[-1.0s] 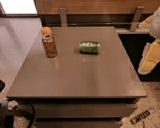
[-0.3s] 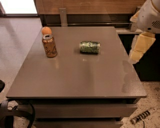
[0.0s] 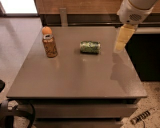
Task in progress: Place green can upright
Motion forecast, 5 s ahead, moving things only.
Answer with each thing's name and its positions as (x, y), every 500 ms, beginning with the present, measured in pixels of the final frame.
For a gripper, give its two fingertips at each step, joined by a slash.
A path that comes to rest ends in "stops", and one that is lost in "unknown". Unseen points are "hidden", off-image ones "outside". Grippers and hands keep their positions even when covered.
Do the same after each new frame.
green can: (90, 47) (90, 47) (90, 47) (90, 47) (90, 47) (90, 47) (90, 47) (90, 48) (90, 48) (90, 48) (91, 42)
robot gripper: (117, 51)/(118, 14) (101, 47)/(103, 15) (92, 48)/(94, 19) (93, 51)/(95, 23) (93, 54)/(96, 26) (88, 57)/(91, 30) (84, 60)/(87, 34) (84, 57)/(87, 39) (84, 55)/(86, 44) (84, 55)/(86, 44) (85, 48)/(87, 38)

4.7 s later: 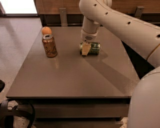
green can: (90, 48) (91, 39) (90, 32) (88, 26) (85, 29) (84, 33) (87, 33) (88, 35) (86, 39) (88, 42) (88, 44)
robot gripper: (84, 55)/(86, 44) (85, 45)/(87, 35) (83, 37)/(86, 27) (80, 30)/(83, 20) (76, 32)/(80, 22) (75, 35)/(80, 25) (78, 34)/(84, 24) (80, 34)/(87, 25) (79, 36)/(87, 29) (81, 39)/(89, 32) (80, 42)/(88, 35)

